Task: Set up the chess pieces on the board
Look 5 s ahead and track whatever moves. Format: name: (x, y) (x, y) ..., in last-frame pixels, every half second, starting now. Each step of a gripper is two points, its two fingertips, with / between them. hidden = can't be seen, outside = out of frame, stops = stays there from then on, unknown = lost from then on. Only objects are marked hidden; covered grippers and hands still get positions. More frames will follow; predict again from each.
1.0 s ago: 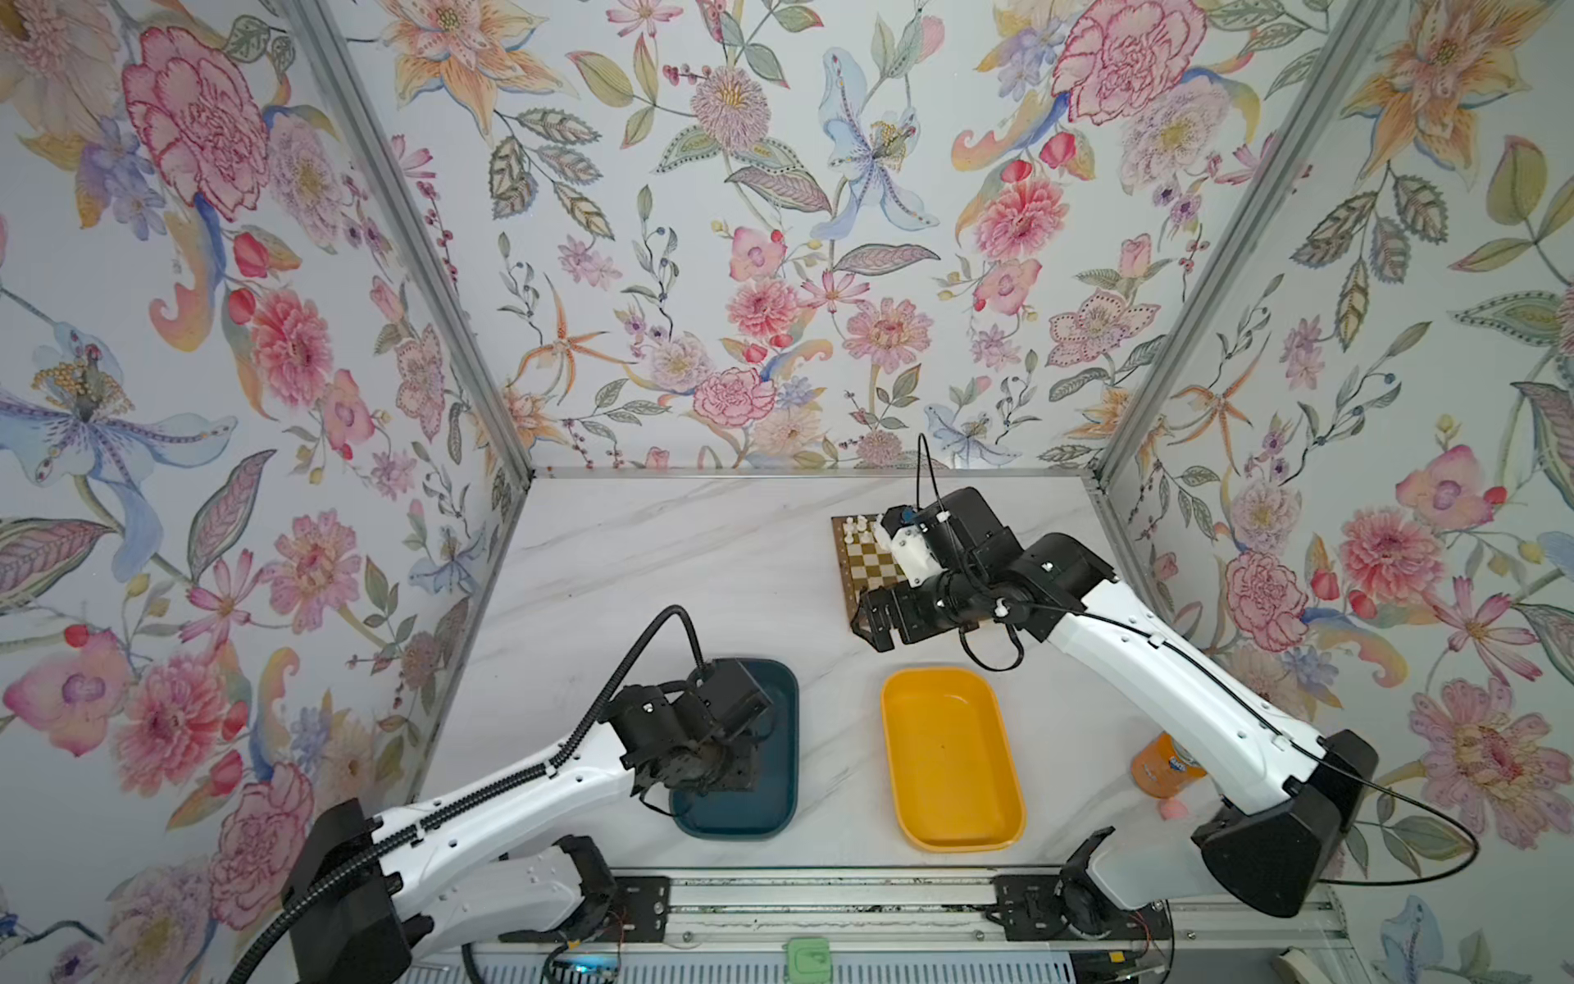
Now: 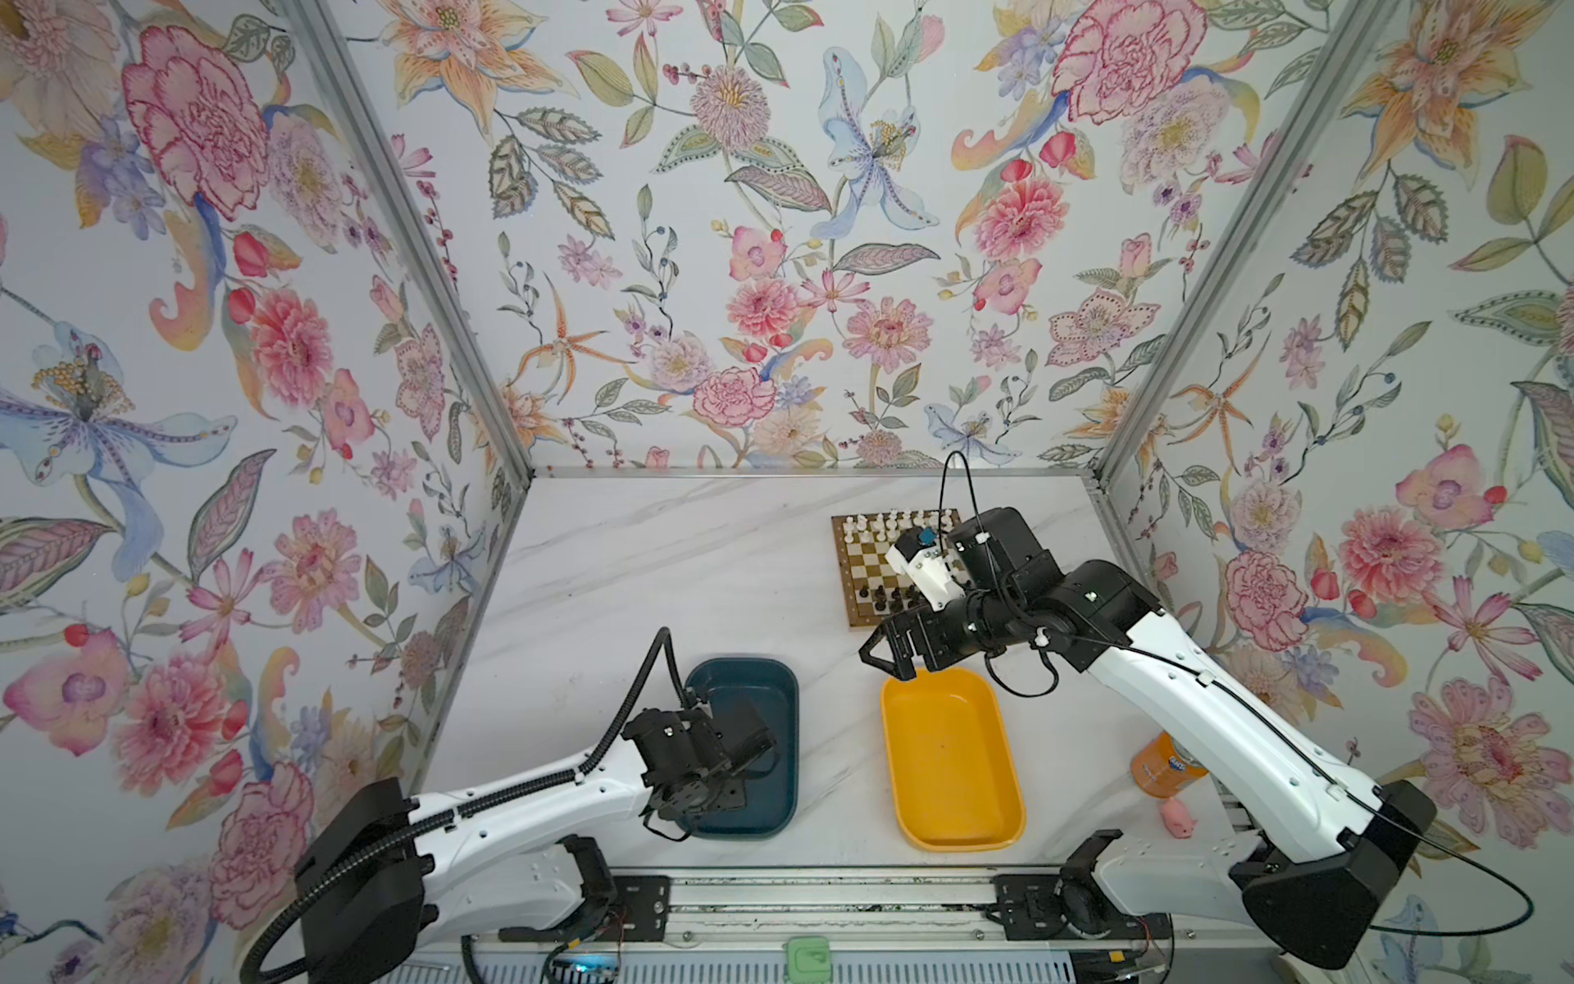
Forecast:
robot's left gripper: (692, 794)/(732, 787) (686, 788)/(720, 782) (692, 783)/(717, 780) (691, 782)/(709, 780) (694, 784)/(702, 783) (697, 780)/(704, 779) (725, 728)/(733, 728) (774, 637)/(783, 638) (839, 593)/(846, 595) (854, 595)/(861, 596) (857, 603)/(864, 605)
robot's right gripper: (863, 655)/(913, 635) (868, 650)/(917, 634) (867, 649)/(916, 635) (865, 651)/(914, 637) (865, 651)/(914, 637) (865, 651)/(914, 637) (870, 644)/(920, 633) (899, 620)/(950, 616) (934, 602)/(987, 607) (952, 597)/(1006, 606) (955, 599)/(1009, 608)

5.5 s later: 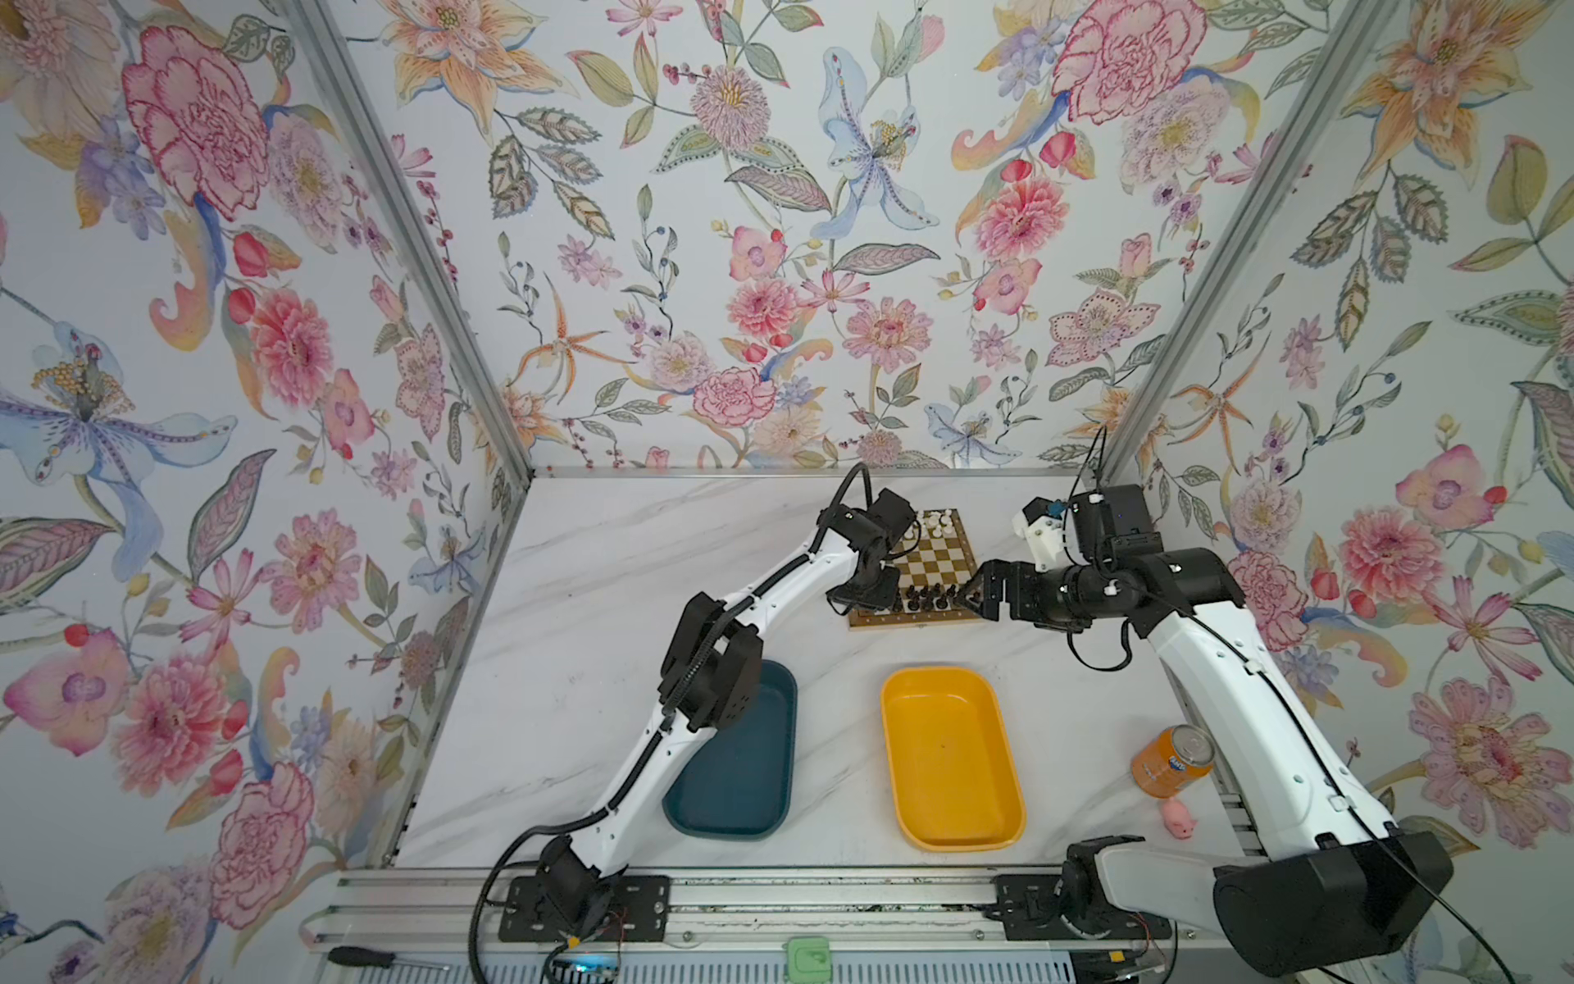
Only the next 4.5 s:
robot's left gripper: (863, 601)/(870, 602) (859, 600)/(869, 602) (854, 592)/(878, 597) (796, 480)/(857, 495) (584, 567)/(656, 560) (572, 598)/(640, 592) (542, 621)/(608, 609) (551, 608)/(618, 600) stops
robot's right gripper: (959, 598)/(1015, 609) (960, 598)/(1016, 609) (960, 598)/(1016, 609) (993, 586)/(1054, 601) (1051, 601)/(1122, 615) (1032, 625)/(1099, 633) (1019, 620)/(1083, 627) (1009, 612)/(1071, 616) stops

